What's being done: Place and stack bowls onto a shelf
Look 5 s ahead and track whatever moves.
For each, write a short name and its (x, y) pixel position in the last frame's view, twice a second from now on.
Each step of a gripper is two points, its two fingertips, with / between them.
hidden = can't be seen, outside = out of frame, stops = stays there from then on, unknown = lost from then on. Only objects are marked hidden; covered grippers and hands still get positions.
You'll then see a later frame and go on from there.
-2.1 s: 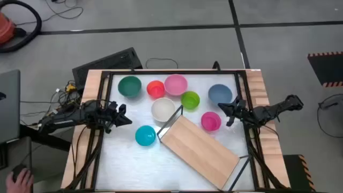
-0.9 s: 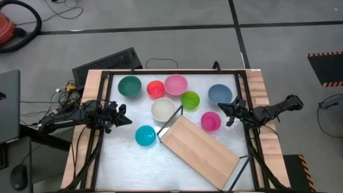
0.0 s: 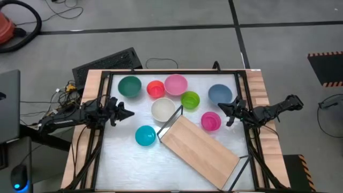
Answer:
dark green bowl: (130, 86) (130, 86) (130, 86) (130, 86) (130, 86) hidden hidden (125, 85) (123, 84) (147, 70) (179, 87)
robot's left gripper: (135, 113)/(135, 113) (132, 98)/(132, 98) (120, 86)/(120, 86) (123, 76)/(122, 77) (129, 85)/(133, 89) (132, 96)/(134, 100) (130, 95)/(132, 99) (130, 96)/(130, 97) (129, 93)/(129, 93) (151, 79)/(151, 80) (181, 108)/(181, 108)
robot's right gripper: (218, 104)/(218, 104) (218, 104)/(218, 103) (222, 98)/(222, 98) (240, 83)/(240, 82) (241, 77)/(242, 76) (231, 86)/(235, 80) stops

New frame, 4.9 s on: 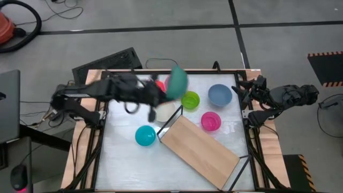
dark green bowl: (177, 83) (191, 115) (189, 132) (183, 134) stops
robot's left gripper: (177, 102)/(177, 102) (188, 131)/(188, 131) (184, 147)/(184, 147) (177, 147)/(177, 147) (175, 145)/(175, 145) (176, 145)/(175, 146) (182, 142)/(178, 147) (157, 129)/(156, 137) (176, 148)/(173, 155) (180, 145)/(177, 152) (182, 143)/(180, 150)

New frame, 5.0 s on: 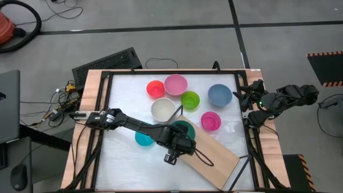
dark green bowl: (182, 133) (182, 133) (189, 136) (199, 146) (207, 150) (207, 149) (207, 149) stops
robot's left gripper: (182, 143)/(180, 149) (181, 144)/(180, 148) (186, 151)/(186, 151) (195, 162)/(195, 162) (197, 162)/(197, 162) (197, 160)/(197, 160) (196, 163)/(196, 163) (198, 161)/(195, 163) (197, 150)/(194, 156) (155, 154)/(155, 160) (148, 158)/(148, 163)

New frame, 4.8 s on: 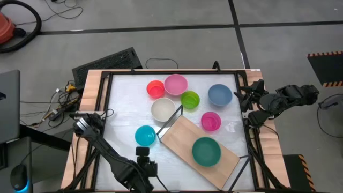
small turquoise bowl: (145, 136) (145, 136) (145, 136) (144, 136) (145, 137) (158, 130) (183, 119) (186, 132) (184, 135) stops
robot's left gripper: (150, 162)/(150, 168) (143, 147)/(143, 152) (144, 140)/(143, 145) (143, 145)/(142, 149) (146, 149)/(146, 149) (154, 144)/(154, 144) (188, 136)/(188, 136) (184, 144)/(184, 144) (179, 145)/(179, 145) (179, 142)/(179, 143) (182, 140)/(179, 145)

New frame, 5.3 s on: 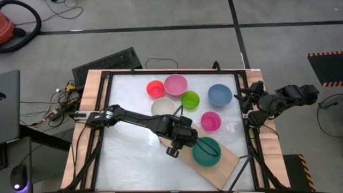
large light pink bowl: (176, 85) (176, 85) (176, 85) (176, 85) (175, 85) (173, 80) (169, 70) (184, 80) (196, 109) (205, 141) (207, 148)
small red-orange bowl: (155, 89) (155, 89) (155, 89) (155, 89) (155, 90) (151, 90) (145, 88) stops
robot's left gripper: (186, 136)/(184, 141) (175, 113)/(174, 119) (154, 85)/(155, 90) (162, 86)/(161, 91) (167, 87)/(164, 91) (164, 91)/(163, 92) (164, 84)/(164, 84) (179, 87)/(179, 87) (189, 146)/(189, 146) (196, 156)/(196, 156) (191, 155)/(191, 155)
robot's right gripper: (234, 96)/(238, 91) (226, 105)/(229, 99) (225, 103)/(230, 97) (225, 98)/(230, 93) (226, 95)/(232, 91) stops

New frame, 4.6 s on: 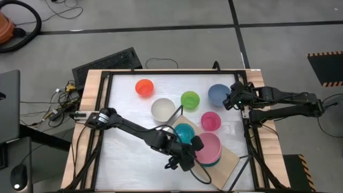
gray-blue bowl: (220, 95) (220, 95) (220, 95) (220, 95) (220, 95) (220, 95) (220, 95) (221, 94) (215, 97) (207, 112) (201, 130)
robot's left gripper: (197, 157)/(197, 157) (192, 154)/(192, 154) (196, 155)/(193, 157) (197, 146)/(193, 149) (199, 142)/(196, 146) (193, 114)/(192, 120) (174, 95)/(175, 102) (171, 96)/(171, 102) (171, 91)/(170, 97) (186, 102)/(183, 108) (189, 119)/(185, 124)
robot's right gripper: (226, 94)/(232, 90) (226, 94)/(232, 90) (226, 94)/(232, 90) (226, 94)/(232, 90) (226, 95)/(232, 91) (219, 108)/(222, 102) (214, 106)/(218, 101) (215, 105)/(216, 104) (212, 105)/(212, 104) (214, 131)/(214, 130) (214, 142)/(214, 142)

